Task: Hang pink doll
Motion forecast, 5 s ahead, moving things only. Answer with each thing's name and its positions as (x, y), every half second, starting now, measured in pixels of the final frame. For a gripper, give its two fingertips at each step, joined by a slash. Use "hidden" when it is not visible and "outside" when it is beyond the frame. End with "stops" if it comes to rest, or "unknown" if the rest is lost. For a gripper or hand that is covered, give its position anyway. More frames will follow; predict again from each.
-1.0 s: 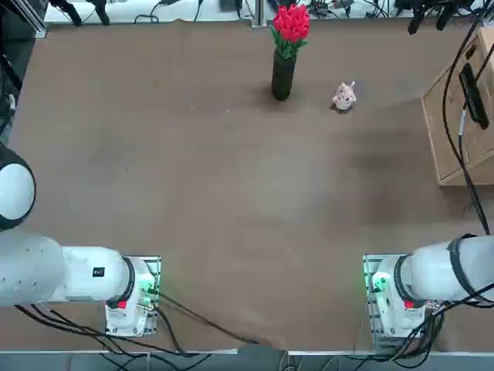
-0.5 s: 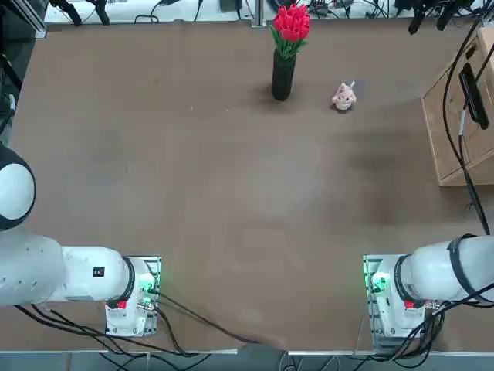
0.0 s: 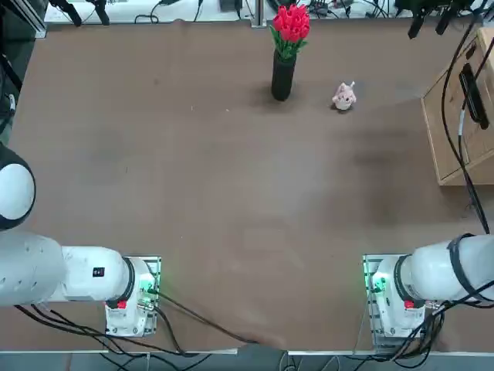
pink doll: (344, 97) (344, 97) (344, 97) (344, 97) (344, 97) (344, 97) (344, 97) (344, 97) (345, 97) (345, 97) (364, 84)
right gripper: (411, 37)/(438, 34) (406, 48)/(434, 49) (384, 54)/(407, 63) (356, 59)/(373, 76) (342, 68)/(349, 88) (340, 85)/(340, 104) (343, 90)/(339, 109) (344, 91)/(338, 109) (344, 93)/(338, 107) (343, 96)/(339, 104) (359, 84)/(357, 89)

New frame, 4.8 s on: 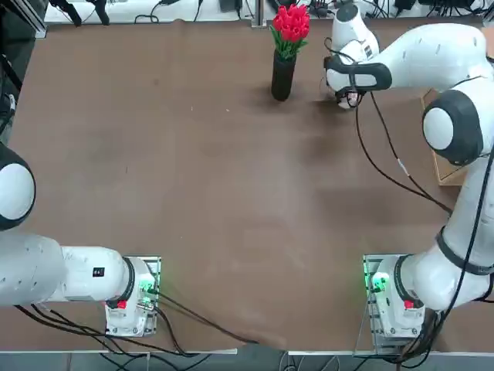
pink doll: (346, 97) (382, 72) (419, 54) (438, 55) (448, 56) (445, 58) (446, 60) (446, 63) stops
right gripper: (343, 97)/(339, 103) (375, 72)/(375, 76) (408, 54)/(411, 55) (428, 51)/(431, 55) (438, 49)/(441, 56) (435, 51)/(438, 60) (435, 53)/(438, 61) (435, 55)/(437, 63) (435, 49)/(440, 65) (432, 37)/(445, 55) (428, 25)/(450, 40)

